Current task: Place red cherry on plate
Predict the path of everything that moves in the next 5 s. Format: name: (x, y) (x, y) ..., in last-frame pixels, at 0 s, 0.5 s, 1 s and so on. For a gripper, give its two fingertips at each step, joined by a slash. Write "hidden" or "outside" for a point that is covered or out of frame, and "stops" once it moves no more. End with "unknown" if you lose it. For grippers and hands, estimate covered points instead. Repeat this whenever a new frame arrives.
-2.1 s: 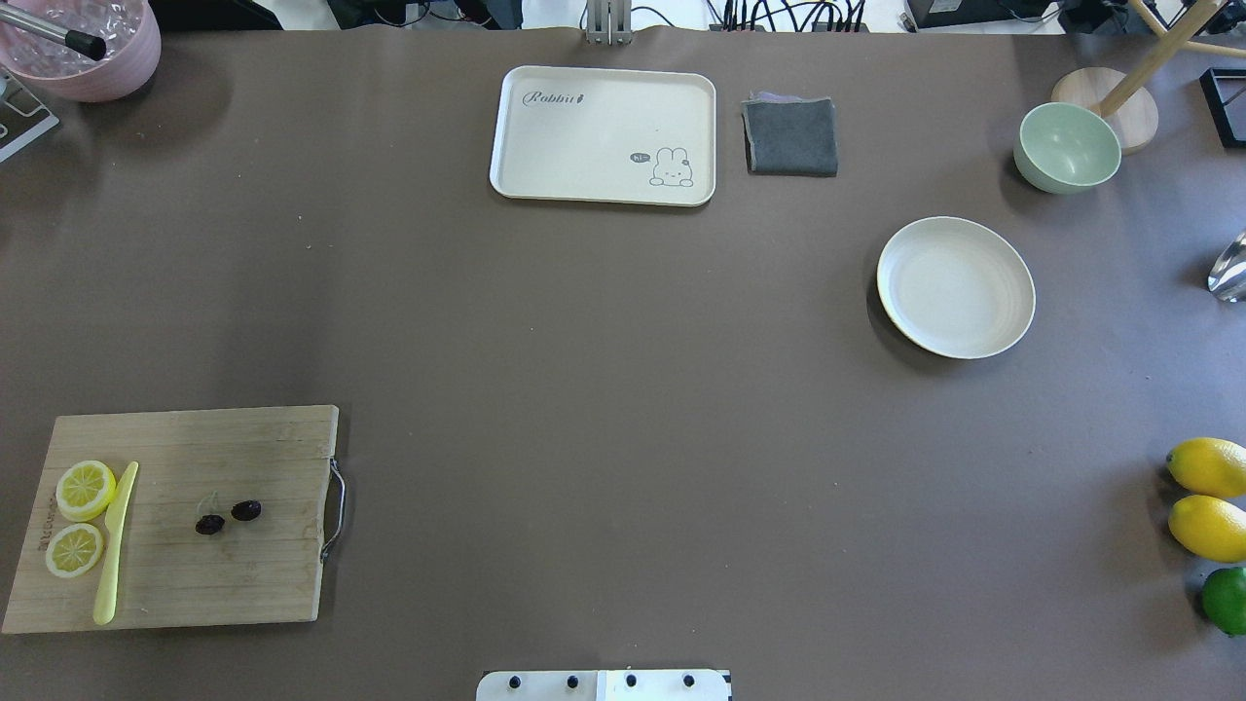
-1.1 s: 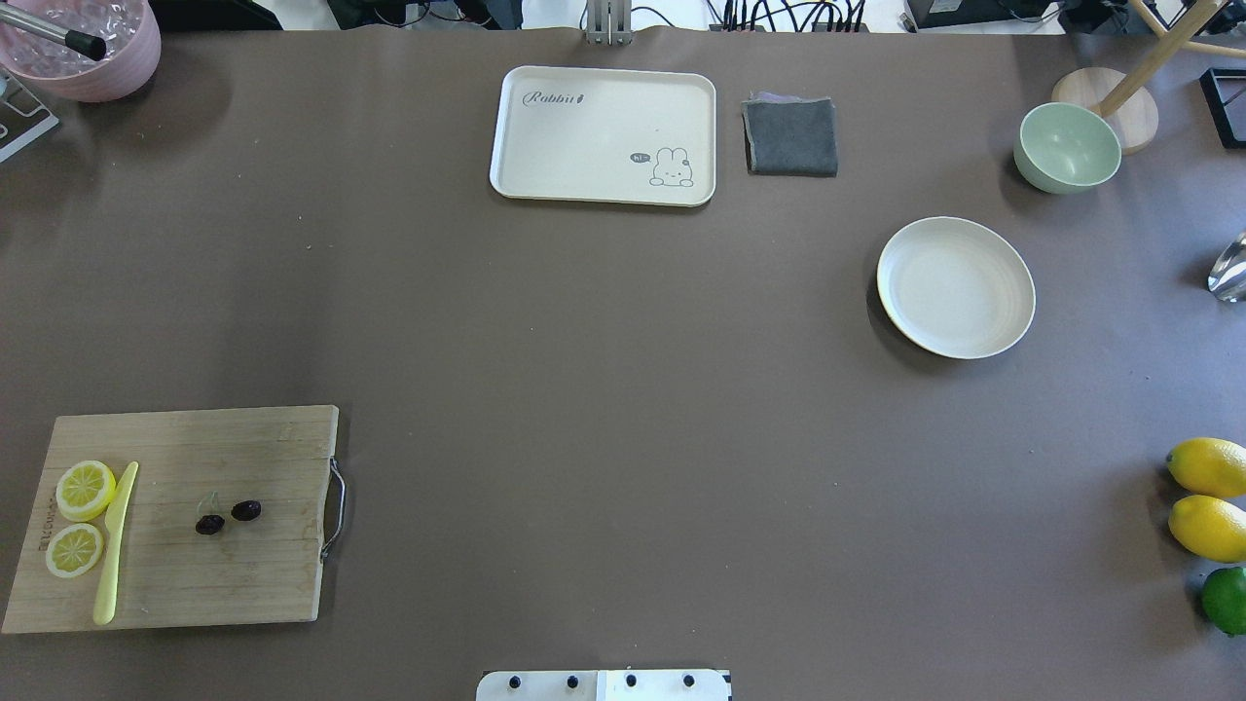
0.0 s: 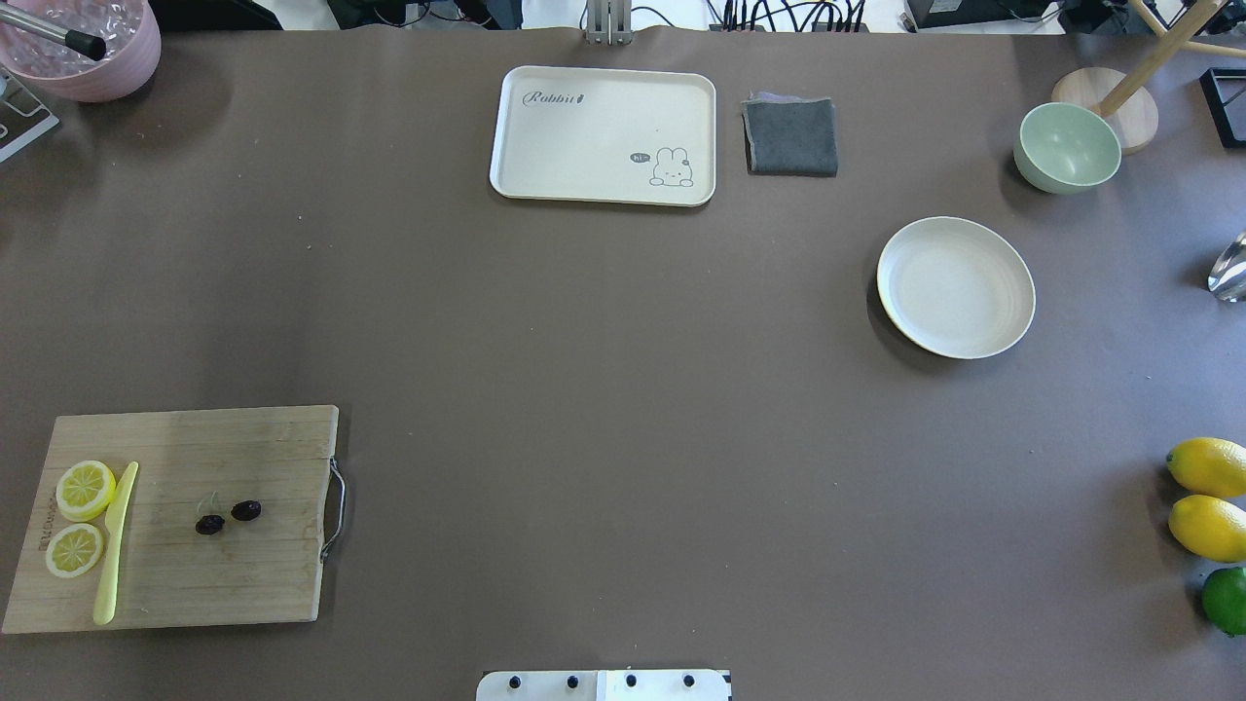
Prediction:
round cream plate: (956, 286) (956, 286) (956, 286) (956, 286) (956, 286) (956, 286) (922, 288) (858, 292) (776, 306) (601, 405) (586, 431)
robot's left gripper: outside outside outside outside outside outside outside outside outside (26, 459)/(102, 448) (120, 525)/(191, 521)
robot's right gripper: outside outside outside (1213, 361)/outside (1075, 324)/(1127, 314) (1004, 308)/(1048, 305) (1000, 305)/(1006, 305) (937, 295)/(940, 295) (775, 340)/(778, 341) (675, 416)/(679, 416) (663, 439)/(666, 439)

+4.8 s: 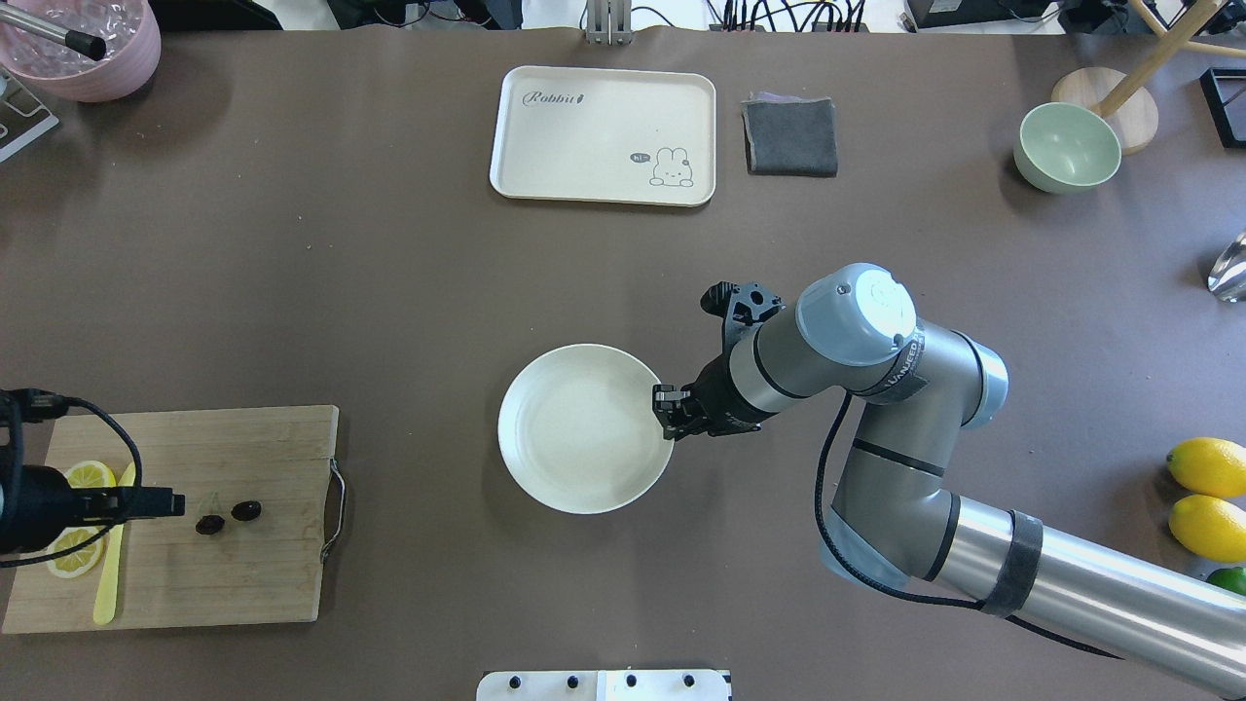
dark red cherry: (210, 524) (210, 524) (215, 522) (228, 516) (290, 497) (457, 461) (585, 448) (601, 452) stops
dark red cherry: (245, 510) (245, 510) (246, 505) (258, 501) (323, 498) (489, 463) (613, 446) (634, 444) stops
robot's left gripper: (89, 507)/(164, 500) (150, 525)/(215, 522) (171, 522)/(229, 520) (197, 520)/(218, 519) (266, 498)/(280, 497) (475, 453)/(487, 450) (592, 447)/(604, 445) (541, 435)/(604, 425) (393, 376)/(469, 376) (58, 296)/(136, 318) outside
robot's right gripper: (663, 434)/(666, 435) (661, 445)/(664, 445) (646, 431)/(680, 437) (633, 420)/(699, 431) (643, 403)/(708, 416) (781, 313)/(843, 330) (881, 287)/(940, 301) (925, 279)/(983, 291) (1034, 270)/(1090, 272) (1175, 253)/(1236, 243) outside

